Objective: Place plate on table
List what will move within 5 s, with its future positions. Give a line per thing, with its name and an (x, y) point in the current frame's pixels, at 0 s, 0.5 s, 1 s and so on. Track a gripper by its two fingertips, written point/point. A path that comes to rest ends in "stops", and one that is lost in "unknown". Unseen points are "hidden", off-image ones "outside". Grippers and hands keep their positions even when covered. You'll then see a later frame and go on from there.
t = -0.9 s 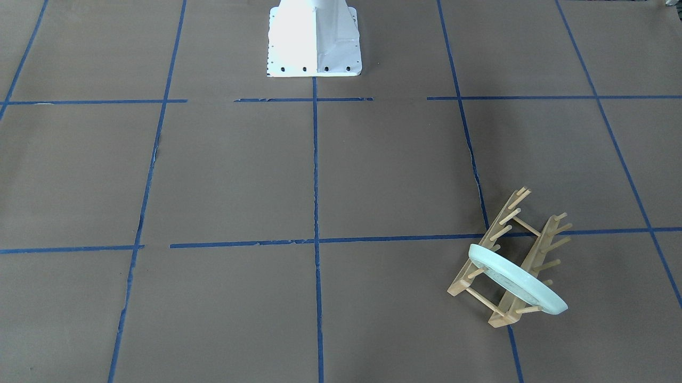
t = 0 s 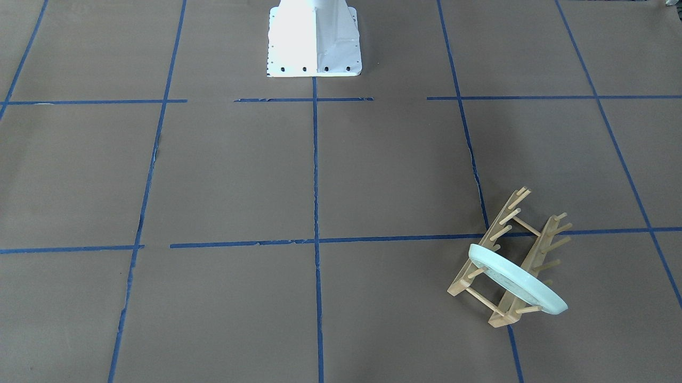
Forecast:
light blue plate: (518, 279) (518, 279) (518, 279) (518, 279) (518, 279) (518, 279) (518, 279) (530, 276) (526, 258) (494, 216) (456, 181)
wooden dish rack: (510, 259) (510, 259) (510, 259) (510, 259) (510, 259) (510, 259) (510, 259) (518, 263) (524, 266) stops
robot's left gripper: outside outside outside (629, 240)/(627, 253) (585, 269)/(591, 288) (554, 286)/(559, 307) (544, 290)/(547, 305) (547, 296)/(547, 297) (560, 274)/(561, 274) (539, 236)/(540, 236) (431, 187)/(430, 188)

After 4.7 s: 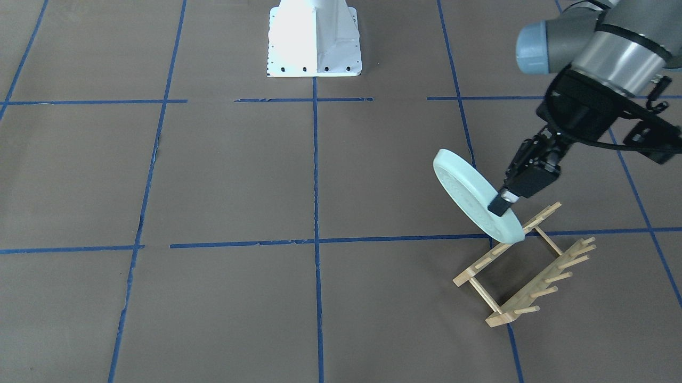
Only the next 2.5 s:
light blue plate: (478, 196) (435, 166) (396, 140) (400, 145) stops
robot's left gripper: (496, 209)/(496, 210) (395, 172)/(394, 173) (383, 162)/(382, 163) (404, 160)/(387, 174) (532, 172)/(493, 185) outside

